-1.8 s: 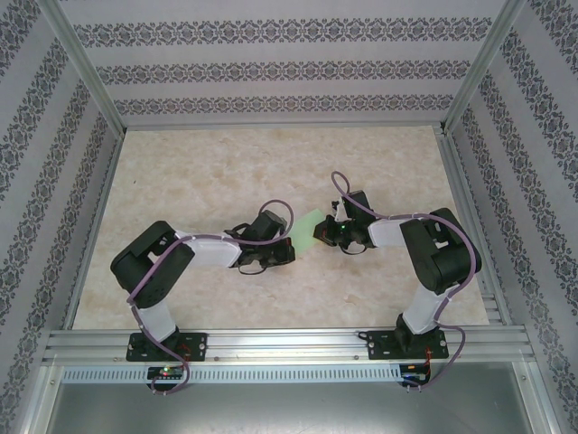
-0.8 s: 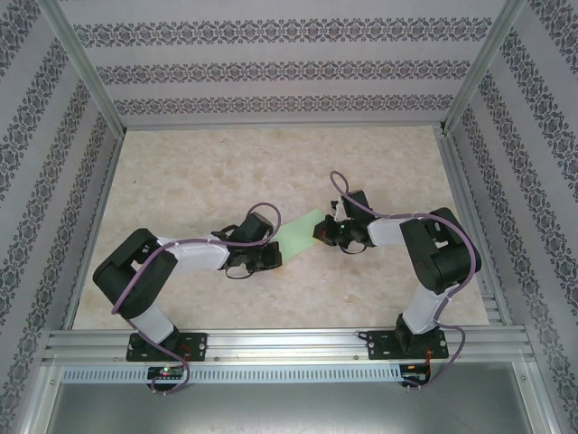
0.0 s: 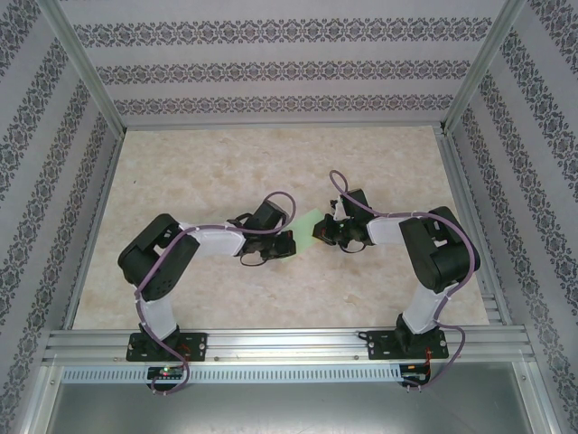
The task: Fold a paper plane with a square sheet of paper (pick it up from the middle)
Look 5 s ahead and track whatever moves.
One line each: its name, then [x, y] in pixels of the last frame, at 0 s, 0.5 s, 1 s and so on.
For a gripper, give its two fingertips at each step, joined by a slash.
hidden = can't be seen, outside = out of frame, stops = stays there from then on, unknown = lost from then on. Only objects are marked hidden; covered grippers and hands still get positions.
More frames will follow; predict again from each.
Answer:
light green folded paper: [299, 235] [300, 234] [300, 236] [299, 241] [299, 247] [298, 250] [297, 250] [297, 242] stops
robot's left gripper: [293, 252]/[293, 252] [284, 261]/[284, 261] [261, 231]/[267, 229] [226, 227]/[240, 218] [224, 229]/[239, 219] [228, 232]/[243, 222] [252, 245]/[267, 237] [268, 257]/[283, 250] [277, 262]/[292, 255] [277, 260]/[293, 253] [283, 261]/[298, 256]
robot's right gripper: [313, 236]/[313, 236] [313, 236]/[313, 236] [307, 221]/[309, 222] [278, 234]/[284, 234] [274, 257]/[281, 256] [297, 236]/[312, 236] [296, 233]/[309, 235] [292, 222]/[304, 225] stops

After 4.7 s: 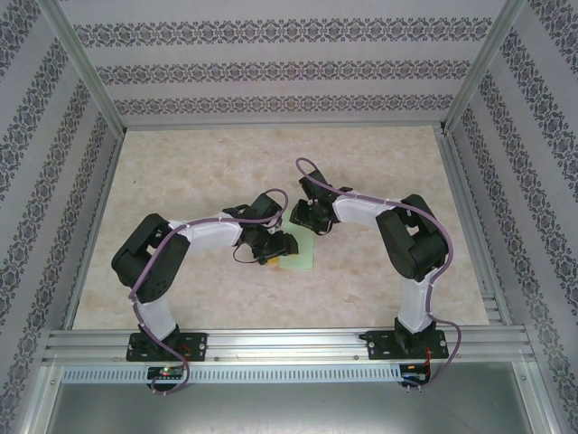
robot's left gripper: [278, 261]/[294, 255] [285, 261]/[299, 256] [288, 250]/[301, 247] [288, 245]/[303, 242] [286, 249]/[298, 247] [286, 256]/[287, 256] [285, 256]/[287, 255] [289, 253]/[294, 252] [294, 247]/[302, 243] [295, 243]/[307, 237] [297, 243]/[305, 239]
robot's right gripper: [295, 221]/[305, 225] [296, 221]/[305, 225] [296, 221]/[305, 225] [296, 221]/[305, 225] [296, 221]/[305, 225] [296, 221]/[304, 225] [301, 228]/[308, 231] [304, 246]/[308, 247] [303, 246]/[308, 247] [312, 241]/[319, 244] [308, 238]/[316, 241]

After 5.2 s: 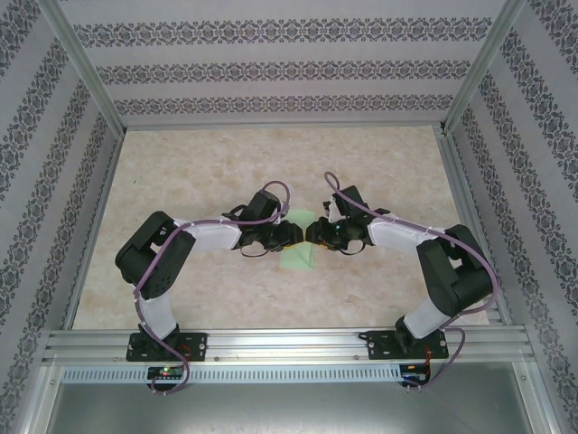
robot's right gripper: [305, 240]/[313, 243] [307, 241]/[308, 241] [307, 241]/[308, 241] [308, 241]/[309, 242] [308, 242]/[309, 242] [307, 242]/[309, 242] [307, 242]/[309, 242] [307, 235]/[311, 236] [304, 257]/[306, 257] [307, 263]/[308, 263] [314, 271]/[316, 272]

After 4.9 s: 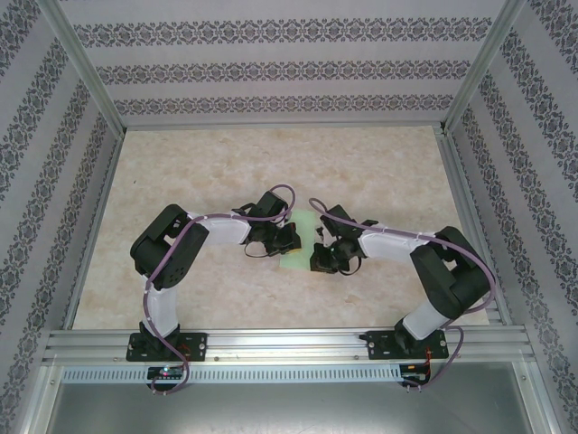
robot's left gripper: [298, 249]/[299, 249] [298, 249]/[299, 249] [299, 249]/[300, 248] [300, 252]/[301, 252] [292, 245]/[293, 244] [280, 231]/[281, 231] [290, 237]/[290, 237] [288, 243]/[288, 242] [287, 243]/[287, 243] [288, 244]/[292, 242] [284, 242]/[294, 237]
robot's right gripper: [312, 270]/[314, 271] [306, 258]/[307, 259] [306, 263]/[307, 263] [307, 263]/[307, 263] [308, 264]/[308, 264] [307, 263]/[308, 264] [308, 263]/[309, 263] [297, 252]/[298, 252] [303, 263]/[304, 264] [318, 266]/[321, 267] [311, 234]/[321, 238]

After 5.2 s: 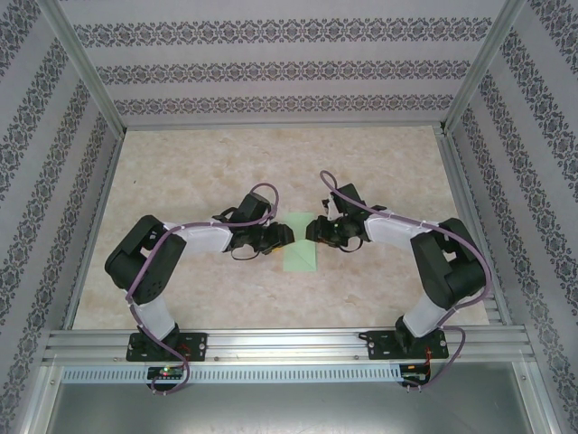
light green folded paper: [300, 241] [300, 241] [301, 241] [288, 229] [268, 208] [247, 187] [244, 187] [253, 201] [262, 215] stops
robot's left gripper: [283, 246]/[293, 241] [288, 247]/[296, 242] [294, 245]/[302, 240] [299, 240]/[301, 239] [294, 220]/[294, 220] [253, 194]/[254, 194] [252, 204]/[252, 204] [263, 217]/[265, 219] [274, 217]/[292, 228] [266, 206]/[293, 209] [206, 203]/[236, 193]
robot's right gripper: [306, 237]/[315, 240] [311, 237]/[312, 237] [312, 237]/[313, 238] [316, 218]/[331, 225] [339, 205]/[363, 218] [352, 221]/[377, 235] [356, 234]/[381, 250] [359, 235]/[386, 252] [353, 213]/[380, 231] [326, 205]/[348, 218] [265, 212]/[282, 218]

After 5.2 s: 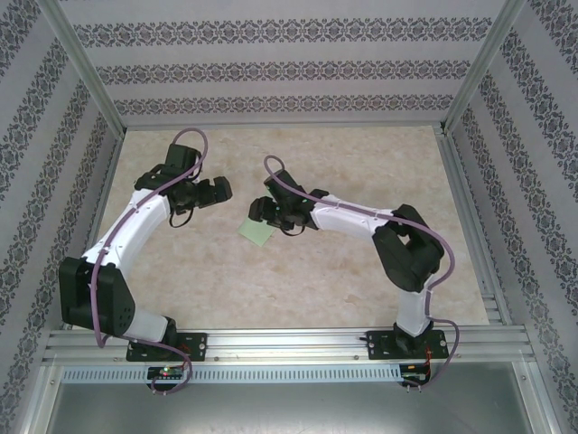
light green folded paper: [264, 218] [265, 220] [265, 222] [283, 232] [287, 234] stops
robot's left gripper: [195, 204]/[225, 194] [179, 207]/[210, 195] [176, 208]/[206, 195] [195, 209]/[219, 197] [252, 219]/[261, 215] [279, 238]/[282, 237] stops
robot's right gripper: [253, 215]/[270, 221] [232, 210]/[245, 215] [233, 224]/[246, 228] [262, 253]/[275, 251] [291, 239]/[306, 244] [299, 242]/[312, 248] [297, 246]/[309, 252] [291, 252]/[303, 258] [291, 247]/[300, 253] [293, 246]/[300, 251] [302, 257]/[302, 257]

